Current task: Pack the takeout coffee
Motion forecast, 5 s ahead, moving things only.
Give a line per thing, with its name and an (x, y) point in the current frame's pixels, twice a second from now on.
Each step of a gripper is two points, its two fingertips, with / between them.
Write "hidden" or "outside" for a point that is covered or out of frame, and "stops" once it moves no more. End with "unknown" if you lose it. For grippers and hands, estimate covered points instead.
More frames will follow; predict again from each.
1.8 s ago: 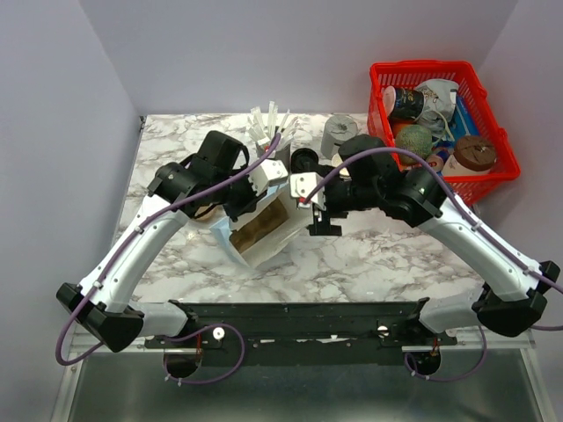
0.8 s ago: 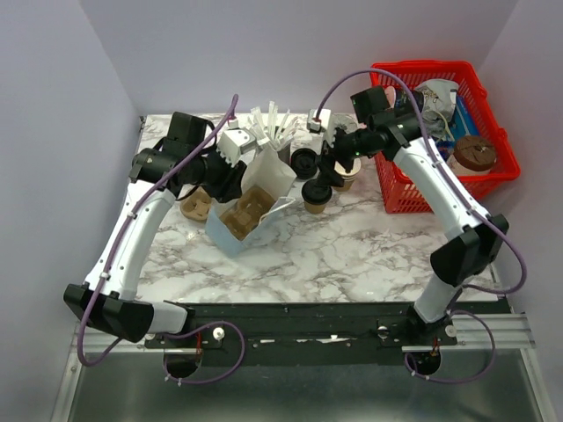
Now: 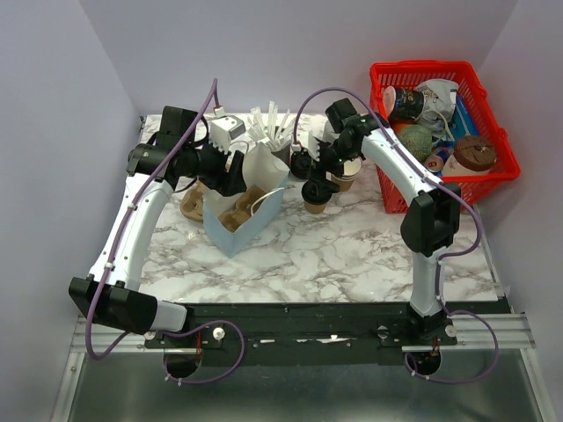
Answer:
light blue paper bag: (245, 202) (245, 202) (245, 202) (245, 202) (250, 204) (265, 214) (275, 220) (278, 228) (279, 230) stops
brown coffee cup with black lid: (317, 196) (317, 196) (317, 196) (319, 199) (323, 190) (315, 175) (299, 201) (293, 219) hidden hidden hidden
brown cardboard cup carrier: (245, 215) (245, 215) (245, 215) (245, 215) (248, 216) (261, 223) (270, 231) (274, 237) (274, 227) stops
robot's left gripper: (229, 176)/(246, 188) (230, 177)/(247, 189) (230, 177)/(247, 188) (230, 177)/(247, 188) (236, 181)/(245, 187) (251, 190)/(251, 190) (266, 197)/(266, 197) (277, 206)/(277, 206) (277, 205)/(277, 205) (278, 212)/(278, 212) (279, 214)/(279, 214)
robot's right gripper: (319, 194)/(320, 170) (319, 198)/(319, 173) (317, 201)/(316, 178) (317, 200)/(316, 181) (328, 198)/(328, 176) (329, 175)/(334, 146) (314, 215)/(308, 183) (307, 230)/(298, 200) (307, 246)/(296, 219) (299, 243)/(290, 217) (305, 245)/(293, 222)

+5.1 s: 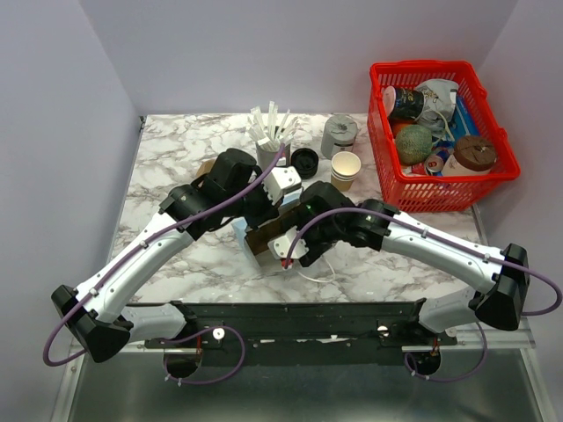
light blue paper bag: (278, 234) (277, 233) (278, 229) (278, 225) (278, 223) (278, 222) (278, 221) (278, 220) (278, 218) stops
robot's left gripper: (279, 215)/(279, 215) (280, 214)/(280, 214) (279, 211)/(279, 211) (279, 208)/(279, 208) (277, 204)/(277, 204) (277, 204)/(277, 204) (278, 202)/(278, 202) (280, 201)/(280, 201) (280, 200)/(280, 200) (276, 199)/(276, 199) (270, 193)/(278, 205)
robot's right gripper: (304, 242)/(292, 219) (298, 234)/(286, 212) (297, 233)/(285, 212) (297, 229)/(286, 208) (296, 225)/(285, 204) (296, 225)/(285, 203) (296, 224)/(286, 202) (297, 223)/(287, 201) (298, 220)/(287, 199) (296, 220)/(286, 199) (294, 217)/(285, 196)

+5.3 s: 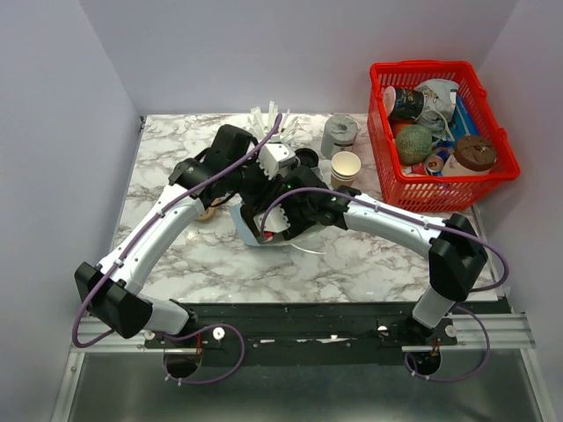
light blue paper bag: (281, 214) (284, 216) (286, 216) (287, 216) (283, 208) (279, 202) (275, 196) stops
robot's left gripper: (269, 192)/(278, 205) (271, 191)/(280, 204) (272, 191)/(281, 204) (276, 185)/(285, 197) (277, 165)/(287, 178) (277, 141)/(289, 157) (276, 110)/(289, 128) (226, 91)/(240, 95) (229, 102)/(236, 104) (241, 131)/(244, 130) (240, 129)/(243, 128)
robot's right gripper: (294, 217)/(285, 195) (300, 223)/(289, 195) (304, 228)/(293, 199) (311, 228)/(300, 198) (311, 212)/(301, 179) (307, 189)/(301, 154) (307, 156)/(308, 119) (376, 54)/(422, 23) (325, 148)/(345, 123) stops

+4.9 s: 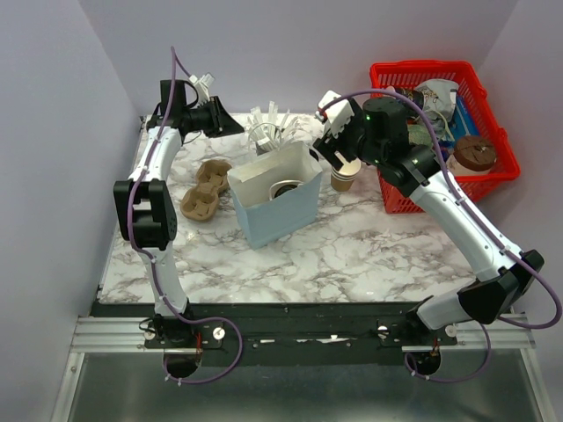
white wrapped straw: (258, 134) (258, 134) (258, 134) (258, 134) (256, 130) (251, 107) (265, 105) (276, 127) (276, 151) (273, 168) (256, 196)
robot's left gripper: (240, 129)/(242, 128) (243, 128)/(246, 126) (244, 132)/(246, 130) (245, 133)/(247, 132) (246, 122)/(246, 122) (241, 82)/(241, 82) (242, 80)/(242, 80) (259, 109)/(259, 109) (266, 131)/(266, 131) (257, 137)/(258, 139) (233, 95)/(249, 106)
robot's right gripper: (322, 149)/(342, 124) (323, 149)/(342, 123) (322, 149)/(341, 124) (322, 150)/(340, 124) (321, 146)/(340, 120) (311, 131)/(330, 105) (336, 109)/(363, 87) (336, 110)/(363, 90) (335, 120)/(361, 99) (333, 125)/(359, 103) (331, 113)/(360, 92)

